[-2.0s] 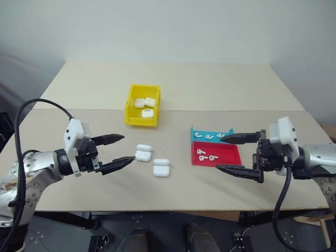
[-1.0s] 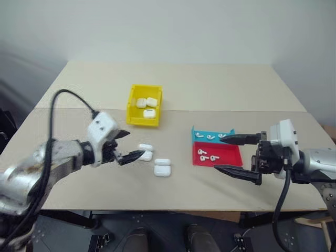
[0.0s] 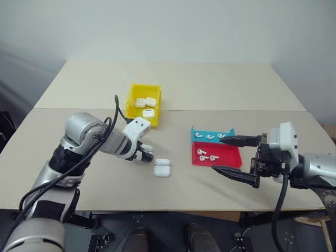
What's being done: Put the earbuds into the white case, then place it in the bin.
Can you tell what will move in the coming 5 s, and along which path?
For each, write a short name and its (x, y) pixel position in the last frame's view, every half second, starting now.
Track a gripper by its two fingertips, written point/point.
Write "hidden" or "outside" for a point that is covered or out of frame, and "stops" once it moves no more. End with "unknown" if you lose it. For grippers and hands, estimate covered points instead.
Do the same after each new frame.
white earbud charging case: (144, 153) (143, 152) (134, 145) (134, 145) (134, 145) (136, 144) (139, 143) (140, 142) (140, 143) (138, 140) (141, 120)
left gripper: (138, 149)/(152, 158) (136, 153)/(149, 159) (125, 143)/(132, 156) (126, 141)/(134, 155) (128, 139)/(135, 154) (130, 138)/(137, 154) (132, 137)/(138, 154) (134, 137)/(141, 154) (136, 137)/(143, 155) (135, 134)/(143, 150) (143, 114)/(152, 129)
right gripper: (218, 140)/(211, 166) (218, 141)/(211, 167) (218, 142)/(211, 168) (217, 143)/(209, 169) (216, 143)/(208, 170) (216, 142)/(208, 169) (220, 142)/(213, 170) (224, 143)/(216, 171) (223, 143)/(215, 170) (222, 141)/(214, 169) (219, 136)/(211, 163)

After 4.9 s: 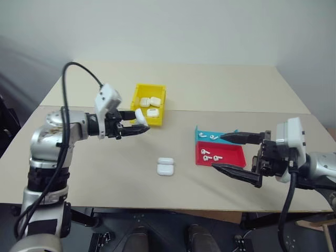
white earbud charging case: (139, 119) (147, 122) (154, 125) (139, 143) (128, 167) (125, 175) (127, 175) (127, 174) (142, 153) (165, 128) (170, 130)
left gripper: (141, 114)/(150, 128) (151, 115)/(158, 133) (161, 115)/(166, 139) (141, 135)/(147, 155) (129, 161)/(133, 179) (123, 168)/(127, 187) (121, 168)/(124, 187) (121, 167)/(124, 185) (139, 146)/(144, 164) (166, 123)/(173, 142) (172, 125)/(180, 146)
right gripper: (219, 137)/(211, 164) (218, 133)/(210, 159) (217, 129)/(208, 153) (218, 134)/(210, 156) (215, 139)/(208, 163) (214, 142)/(207, 166) (213, 144)/(206, 168) (214, 144)/(207, 167) (215, 141)/(209, 164) (217, 139)/(211, 157) (216, 144)/(212, 156)

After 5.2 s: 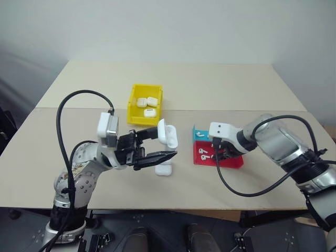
white earbud charging case: (167, 136) (167, 139) (172, 133) (177, 125) (181, 119) (180, 119) (179, 119) (175, 119) (172, 120) (172, 121) (174, 122)
white earbud: (215, 157) (214, 157) (207, 140) (198, 120) (190, 105) (182, 107) (178, 109) (176, 110) (173, 112) (174, 116) (177, 122)
left gripper: (169, 131)/(177, 152) (169, 133)/(177, 155) (173, 128)/(182, 150) (177, 122)/(187, 143) (181, 117)/(192, 137) (181, 117)/(191, 137) (179, 117)/(189, 137) (176, 118)/(185, 137) (172, 119)/(180, 138) (172, 119)/(180, 138) (174, 121)/(182, 140)
right gripper: (214, 148)/(212, 158) (214, 152)/(213, 159) (207, 137)/(205, 142) (199, 117)/(195, 122) (191, 100)/(186, 107) (187, 98)/(180, 110) (187, 93)/(177, 110) (185, 89)/(179, 99) (183, 84)/(181, 88) (177, 96)/(176, 99) (173, 110)/(172, 113)

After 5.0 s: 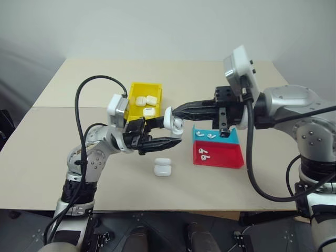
white earbud charging case: (174, 122) (175, 123) (177, 120) (178, 118) (179, 118) (180, 120) (176, 120) (177, 120) (181, 119) (174, 125) (168, 132)
white earbud: (177, 122) (179, 123) (181, 119) (183, 116) (184, 115) (184, 115) (180, 115) (180, 115) (183, 113) (177, 119) (171, 126)
left gripper: (174, 121)/(182, 140) (175, 121)/(184, 140) (177, 118)/(186, 137) (179, 117)/(187, 135) (180, 118)/(188, 135) (180, 119)/(188, 137) (176, 119)/(184, 137) (177, 118)/(186, 136) (181, 116)/(191, 132) (174, 122)/(184, 140) (167, 129)/(177, 148)
right gripper: (173, 110)/(172, 113) (185, 96)/(184, 98) (192, 105)/(191, 107) (188, 119)/(187, 122) (183, 122)/(182, 125) (183, 118)/(182, 121) (198, 119)/(197, 121) (208, 121)/(208, 126) (212, 122)/(212, 131) (209, 126)/(211, 135) (208, 130)/(209, 137)

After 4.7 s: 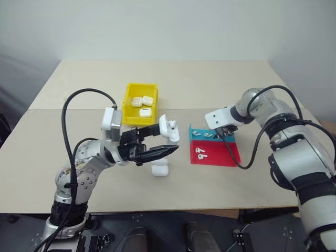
white earbud charging case: (170, 130) (166, 133) (164, 133) (161, 133) (167, 131) (181, 129) (192, 129) (193, 128) (191, 127) (192, 127) (195, 129)
white earbud: (173, 124) (169, 127) (167, 127) (164, 127) (170, 125) (184, 123) (196, 123) (197, 122) (195, 121) (196, 122) (198, 123)
white earbud: (208, 135) (205, 135) (206, 135) (206, 135) (202, 116) (217, 100) (211, 114) (198, 127) (195, 131) (197, 132) (200, 133)
left gripper: (169, 128)/(180, 146) (166, 130)/(176, 149) (164, 129)/(174, 149) (162, 129)/(172, 149) (167, 128)/(177, 147) (181, 126)/(191, 146) (192, 126)/(201, 146) (193, 125)/(203, 145) (191, 125)/(200, 145) (192, 125)/(201, 144) (195, 125)/(203, 144)
right gripper: (212, 129)/(214, 138) (206, 131)/(206, 137) (206, 132)/(207, 137) (206, 133)/(207, 138) (203, 113)/(201, 119) (220, 94)/(216, 102) (214, 107)/(210, 116) (201, 120)/(198, 131) (200, 122)/(197, 138) (193, 109)/(191, 121) (170, 98)/(170, 101)

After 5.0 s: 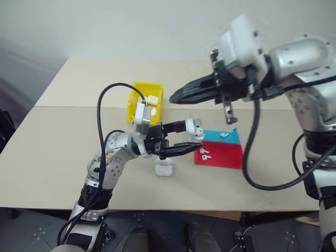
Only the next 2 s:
white earbud charging case: (195, 129) (194, 129) (154, 94) (151, 94) (145, 104)
left gripper: (195, 125)/(203, 144) (191, 121)/(201, 141) (146, 93)/(163, 98) (143, 95)/(160, 98) (129, 94)/(149, 98)
right gripper: (170, 98)/(170, 101) (193, 113)/(193, 116) (203, 116)/(202, 119) (200, 112)/(199, 114) (205, 113)/(203, 116)

